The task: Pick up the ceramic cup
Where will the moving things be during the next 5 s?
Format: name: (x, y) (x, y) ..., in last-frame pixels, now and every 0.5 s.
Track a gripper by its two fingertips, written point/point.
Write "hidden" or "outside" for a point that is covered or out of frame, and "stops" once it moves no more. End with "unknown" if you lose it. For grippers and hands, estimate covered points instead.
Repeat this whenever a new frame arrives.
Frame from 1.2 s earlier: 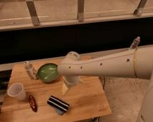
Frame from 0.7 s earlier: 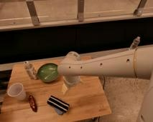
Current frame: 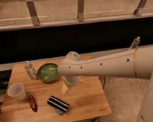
robot's right gripper: (65, 94)/(80, 83) (65, 94)/(80, 83) (65, 94)/(80, 83) (55, 92)/(68, 79) (43, 90)/(56, 76) (43, 91)/(56, 76) (37, 87)/(50, 73) (25, 81)/(38, 67) (23, 81)/(37, 67) (17, 90)/(30, 74) (12, 95)/(25, 79)

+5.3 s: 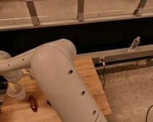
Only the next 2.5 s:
translucent white cup: (17, 91) (17, 91) (19, 90) (22, 88) (29, 80) (34, 73)
robot's right gripper: (16, 92)/(29, 76) (19, 92)/(31, 78) (23, 89)/(27, 84) (24, 85)/(25, 84) (33, 76)/(34, 75) (39, 68)/(40, 68)

